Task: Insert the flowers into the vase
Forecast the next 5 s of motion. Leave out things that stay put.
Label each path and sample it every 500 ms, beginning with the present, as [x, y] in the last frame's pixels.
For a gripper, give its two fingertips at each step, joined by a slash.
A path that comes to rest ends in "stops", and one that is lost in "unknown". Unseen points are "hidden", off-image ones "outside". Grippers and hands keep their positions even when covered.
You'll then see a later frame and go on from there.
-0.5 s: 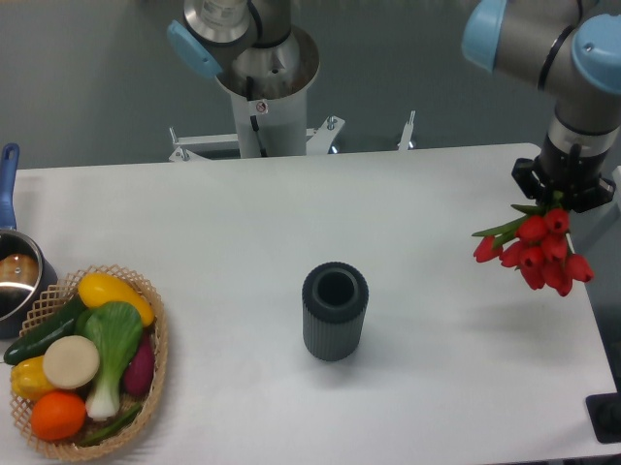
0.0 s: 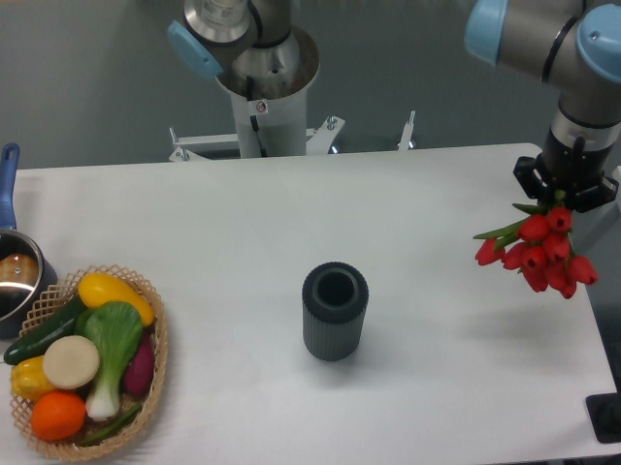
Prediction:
red tulip bouquet: [540, 246] [524, 259] [509, 272] [484, 261] [454, 223] [427, 237] [413, 250] [392, 270] [378, 285] [367, 293] [374, 298]
gripper: [552, 213]/[552, 213] [545, 239]/[545, 239] [499, 277]/[499, 277] [461, 265]/[461, 265] [430, 230]/[427, 229] [401, 245]/[398, 243] [395, 255]/[392, 253] [375, 271]/[370, 268] [371, 285]/[362, 279] [374, 295]/[337, 268] [380, 293]/[328, 254]

